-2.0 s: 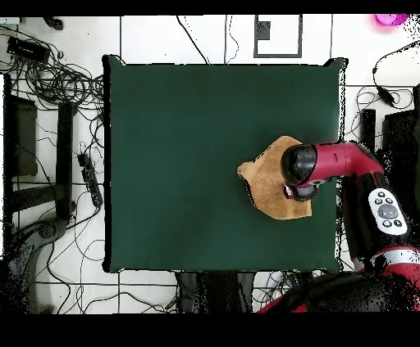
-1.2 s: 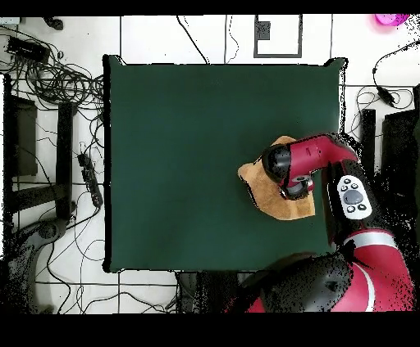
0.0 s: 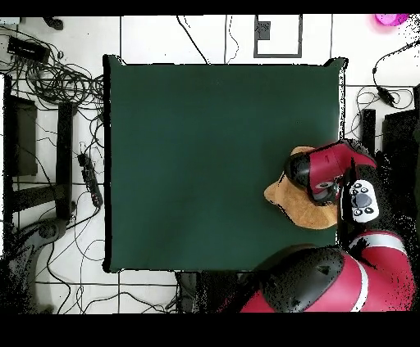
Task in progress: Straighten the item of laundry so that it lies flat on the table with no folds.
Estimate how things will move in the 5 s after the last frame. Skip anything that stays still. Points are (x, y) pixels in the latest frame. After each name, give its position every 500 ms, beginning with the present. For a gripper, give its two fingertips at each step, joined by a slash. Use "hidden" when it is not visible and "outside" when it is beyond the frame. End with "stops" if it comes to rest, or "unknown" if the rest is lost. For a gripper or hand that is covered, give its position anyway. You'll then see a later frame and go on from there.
gripper: (337, 203)/(337, 203) (341, 201)/(341, 201) (339, 195)/(339, 195) (322, 185)/(322, 185) (320, 181)/(320, 181) (323, 175)/(323, 175) (319, 164)/(319, 164) (309, 154)/(309, 154) (296, 144)/(296, 144) (280, 153)/(293, 152) (277, 155)/(289, 154)

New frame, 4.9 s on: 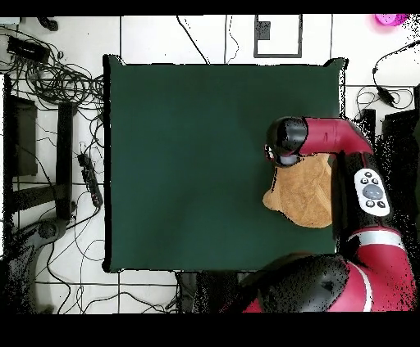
tan towel: (306, 185) (306, 185) (306, 185) (306, 185) (305, 175) (298, 156) (284, 135) (277, 129) (275, 128) (273, 127) (260, 122)
gripper: (276, 157)/(289, 155) (278, 154)/(290, 153) (283, 154)/(283, 154) (283, 153)/(283, 153) (284, 137)/(284, 137) (286, 116)/(286, 116) (276, 99)/(276, 99) (272, 97)/(272, 97) (268, 94)/(268, 94) (253, 102)/(253, 102) (222, 100)/(223, 100)

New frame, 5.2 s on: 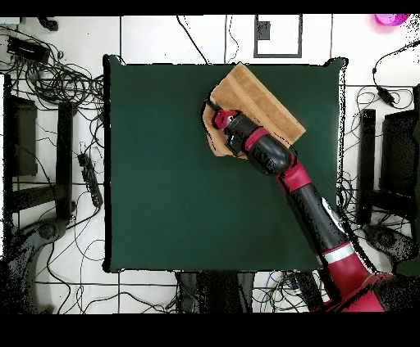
tan towel: (249, 118) (232, 115) (227, 117) (222, 121) stops
gripper: (212, 100)/(212, 100) (196, 100)/(196, 100) (190, 109)/(190, 109) (181, 122)/(190, 118) (184, 126)/(194, 122) (217, 122)/(229, 117) (246, 107)/(250, 105) (259, 108)/(259, 108) (273, 116)/(273, 116) (274, 125)/(274, 125) (276, 121)/(276, 121)

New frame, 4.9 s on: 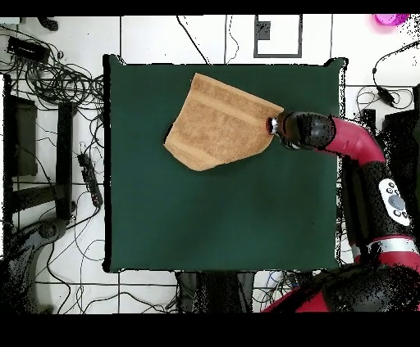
tan towel: (220, 122) (220, 122) (219, 122) (226, 120) (236, 119) stops
gripper: (276, 121)/(276, 121) (276, 120)/(276, 120) (276, 116)/(276, 116) (280, 102)/(280, 102) (289, 90)/(289, 90) (288, 92)/(288, 92) (285, 99)/(285, 99) (285, 99)/(285, 99) (280, 100)/(287, 97) (276, 115)/(289, 109) (290, 133)/(302, 127)

